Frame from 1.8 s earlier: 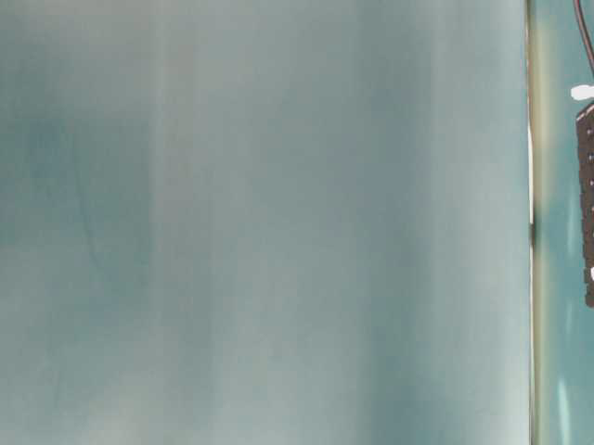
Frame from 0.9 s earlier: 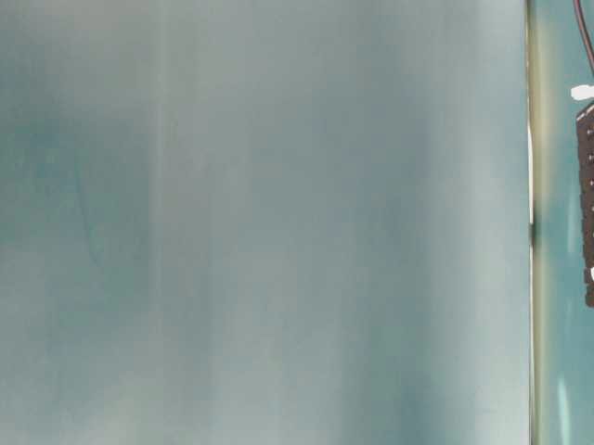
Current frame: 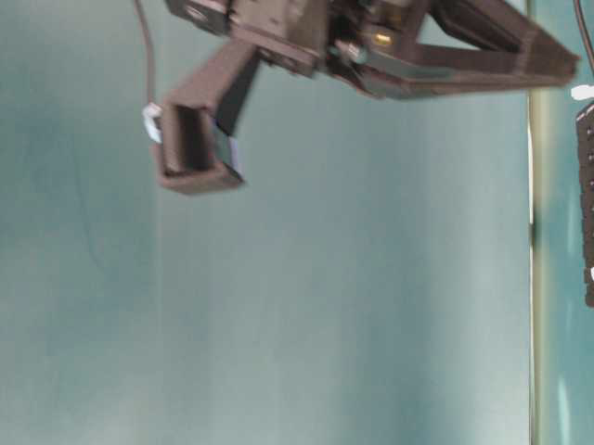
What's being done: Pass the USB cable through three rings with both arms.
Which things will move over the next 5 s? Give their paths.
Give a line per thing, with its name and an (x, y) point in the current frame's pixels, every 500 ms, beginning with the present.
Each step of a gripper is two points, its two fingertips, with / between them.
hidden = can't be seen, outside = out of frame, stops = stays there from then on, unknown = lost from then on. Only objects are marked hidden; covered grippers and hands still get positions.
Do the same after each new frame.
right gripper: (575, 71)/(576, 62) (592, 109)/(592, 91) outside outside outside outside outside outside outside outside (506, 79)/(508, 69)

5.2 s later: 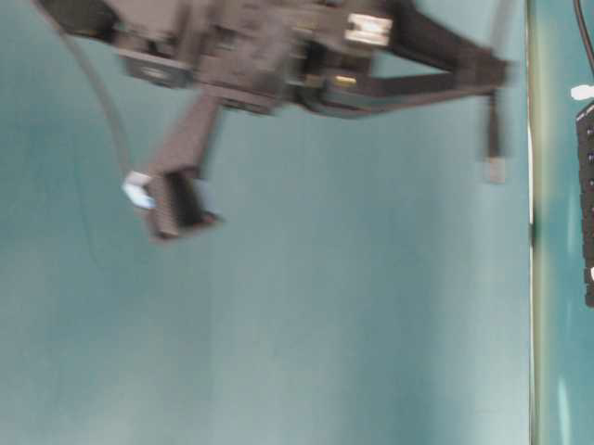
black USB cable: (495, 104) (424, 70) (465, 18) (556, 12) (584, 25) hidden hidden hidden hidden hidden hidden
right gripper: (506, 79)/(508, 69) (433, 27)/(435, 19) outside outside outside outside outside outside outside outside outside
left gripper: outside outside outside outside outside outside outside (315, 417)/(329, 425) (375, 346)/(387, 354) (454, 254)/(466, 263) (567, 146)/(578, 155)

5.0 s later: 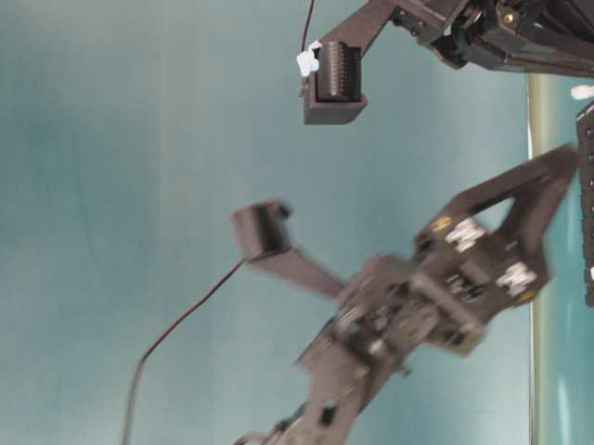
black USB cable: hidden hidden hidden hidden hidden hidden hidden (565, 165) (554, 167) stops
right gripper: outside outside outside outside outside outside outside (544, 97)/(592, 83) (536, 132)/(584, 126) (557, 140)/(592, 135) (578, 147)/(592, 143)
left gripper: (567, 146)/(577, 155) (592, 137)/(592, 145) (592, 123)/(592, 133) (592, 128)/(592, 137) (592, 125)/(592, 133) (592, 134)/(592, 142) (592, 148)/(592, 156) (591, 158)/(592, 168) (579, 160)/(588, 170) stops

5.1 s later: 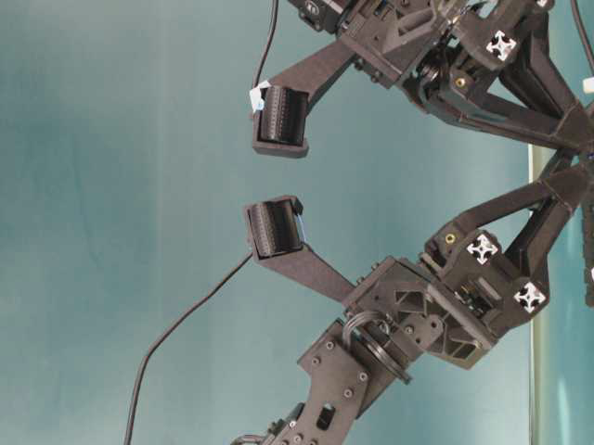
black USB cable: (554, 171) (556, 178) (555, 184) (573, 190) (590, 199) hidden hidden hidden hidden hidden hidden
right gripper: (582, 148)/(592, 145) (587, 158)/(592, 154) (581, 167)/(590, 161) (588, 159)/(592, 156) outside outside outside outside outside outside outside
left gripper: (580, 165)/(589, 174) (584, 174)/(592, 180) (562, 203)/(576, 211) (431, 289)/(446, 304) (365, 356)/(377, 376) (346, 382)/(357, 406) (342, 398)/(353, 427) (355, 400)/(367, 429) (383, 402)/(397, 431) (406, 403)/(421, 432) outside

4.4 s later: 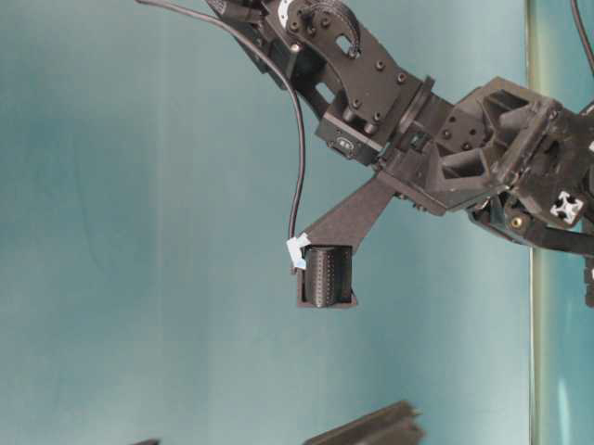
left gripper: (406, 403)/(421, 432) outside outside outside outside outside outside outside outside outside (592, 359)/(592, 374)

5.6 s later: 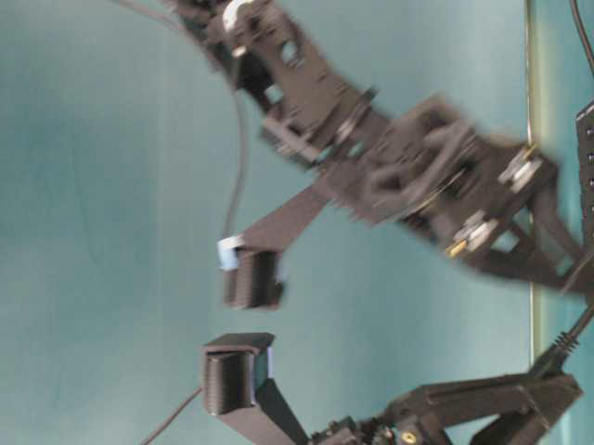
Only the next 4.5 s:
black USB cable: (560, 350) (554, 351) (552, 352) (549, 352) (551, 351) (554, 353) (562, 361) (587, 376) hidden hidden
right gripper: (585, 290)/(592, 293) (579, 334)/(592, 342) (592, 335)/(592, 339) (588, 345)/(592, 351) (586, 347)/(592, 349) (588, 347)/(592, 348) (592, 337)/(592, 336) outside outside outside
left gripper: (569, 375)/(581, 390) (563, 369)/(574, 385) (563, 369)/(574, 385) (563, 369)/(574, 385) (563, 369)/(574, 385) (562, 382)/(577, 400) (558, 427)/(585, 442) outside outside outside

